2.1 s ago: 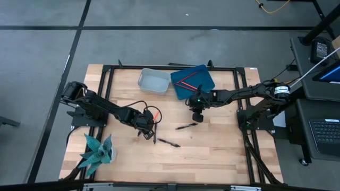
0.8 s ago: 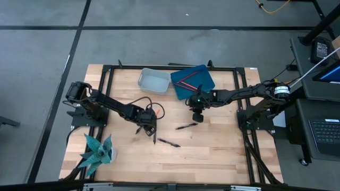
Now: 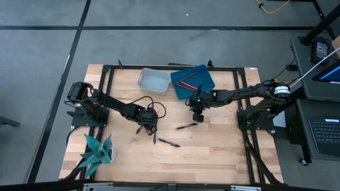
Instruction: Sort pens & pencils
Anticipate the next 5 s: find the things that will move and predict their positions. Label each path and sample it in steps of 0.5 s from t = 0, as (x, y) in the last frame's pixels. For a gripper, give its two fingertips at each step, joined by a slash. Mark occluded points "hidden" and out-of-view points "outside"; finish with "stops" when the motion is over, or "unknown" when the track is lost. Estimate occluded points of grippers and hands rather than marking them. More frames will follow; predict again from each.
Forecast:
orange pencil: (152, 120) (151, 121) (151, 121) (151, 122) (150, 122) (152, 118) (155, 112) (159, 104) (163, 100) (166, 99) (168, 99)
robot's left gripper: (148, 122)/(150, 124) (149, 123)/(149, 123) (149, 123)/(149, 123) (149, 123)/(149, 123) (149, 123)/(149, 123) (151, 121)/(151, 121) (154, 113)/(155, 113) (158, 103)/(158, 104) (165, 98)/(165, 98) (168, 98)/(168, 99) (170, 99)/(170, 99)
robot's right gripper: (190, 110)/(190, 108) (190, 110)/(190, 108) (190, 110)/(190, 108) (190, 110)/(190, 108) (190, 110)/(190, 108) (190, 110)/(191, 108) (190, 110)/(190, 108) (188, 109)/(188, 106) (197, 101)/(198, 98) (206, 111)/(206, 108) (200, 105)/(200, 102)

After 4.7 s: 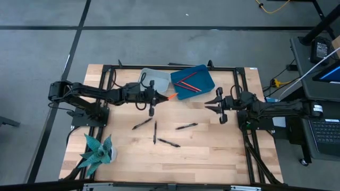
orange pencil: (167, 99) (169, 100) (169, 101) (169, 101) (169, 101) (169, 101) (170, 101) (171, 101) (171, 99) (177, 90) (181, 82)
robot's right gripper: (205, 107)/(205, 104) (192, 105)/(192, 102) (179, 105)/(179, 97) (177, 104)/(176, 96) (176, 102)/(176, 95) (175, 101)/(175, 95) (174, 100)/(174, 99) (174, 100)/(174, 99) (174, 98)/(174, 97) (177, 89)/(177, 88) (180, 81)/(180, 80)

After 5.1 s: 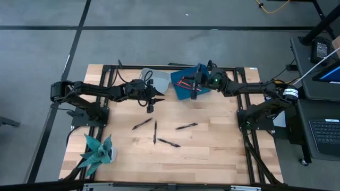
orange pencil: (181, 81) (186, 78) (189, 77) (191, 78) (193, 80) (194, 83) (191, 86) (190, 90) (188, 89) stops
robot's left gripper: (164, 96)/(164, 99) (164, 96)/(164, 99) (164, 96)/(164, 99) (164, 96)/(164, 99) (164, 96)/(164, 99) (164, 96)/(164, 99) (164, 96)/(164, 99) (164, 96)/(164, 99) (164, 96)/(164, 99) (163, 100)/(163, 103) (160, 109)/(160, 113)
robot's right gripper: (180, 79)/(180, 78) (184, 72)/(185, 71) (187, 73)/(188, 72) (192, 76)/(192, 76) (190, 77)/(190, 76) (189, 81)/(189, 81) (187, 85)/(187, 85) (186, 87)/(186, 85) (185, 86)/(185, 84) (187, 90)/(187, 89) (186, 105)/(185, 103)

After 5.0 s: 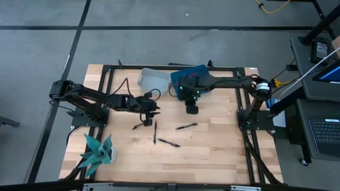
robot's left gripper: (160, 109)/(160, 113) (156, 119)/(156, 122) (154, 122)/(154, 126) (153, 121)/(152, 125) (152, 121)/(152, 125) (152, 121)/(152, 125) (152, 121)/(152, 125) (152, 121)/(152, 125) (156, 119)/(156, 122) (154, 118)/(154, 121) (149, 114)/(149, 118)
robot's right gripper: (186, 105)/(185, 103) (187, 120)/(187, 118) (188, 127)/(188, 125) (187, 127)/(187, 124) (186, 128)/(186, 125) (186, 129)/(186, 124) (187, 130)/(186, 126) (188, 130)/(187, 127) (188, 129)/(187, 128) (187, 129)/(187, 128) (184, 127)/(184, 126)

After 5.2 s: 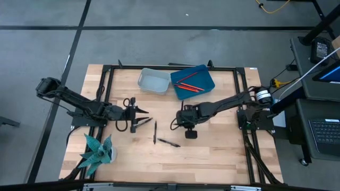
black pen: (184, 123) (186, 115) (188, 115) (189, 113) (189, 112) (186, 111) (175, 109) (167, 109) (164, 109) stops
robot's left gripper: (149, 113)/(149, 117) (150, 112)/(150, 116) (150, 113)/(150, 117) (150, 112)/(150, 116) (155, 109)/(155, 112) (159, 105)/(160, 109) (163, 106)/(163, 109) stops
robot's right gripper: (184, 125)/(184, 124) (185, 117)/(185, 115) (188, 115)/(188, 114) (189, 113)/(189, 112) (189, 112)/(189, 111) (185, 111)/(185, 110) (174, 109)/(174, 108) (165, 110)/(165, 109) stops

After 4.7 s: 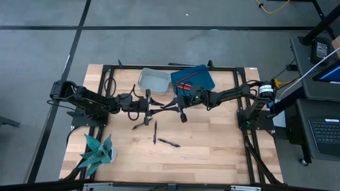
black pen: (164, 109) (164, 108) (163, 108) (164, 103) (161, 96) (157, 87) (153, 80) (151, 78) (150, 79) (150, 81) (150, 82)
robot's left gripper: (165, 105)/(165, 109) (165, 106)/(165, 108) (165, 107)/(165, 107) (165, 102)/(165, 102) (163, 96)/(163, 96) (158, 87)/(158, 88) (153, 76)/(153, 76) (152, 77)/(153, 78) (152, 79)/(152, 79) (155, 81)/(155, 82) (153, 83)/(153, 84)
robot's right gripper: (164, 110)/(164, 108) (164, 110)/(164, 109) (164, 110)/(164, 109) (165, 110)/(164, 103) (169, 108)/(168, 101) (175, 102)/(174, 95) (178, 103)/(177, 96) stops

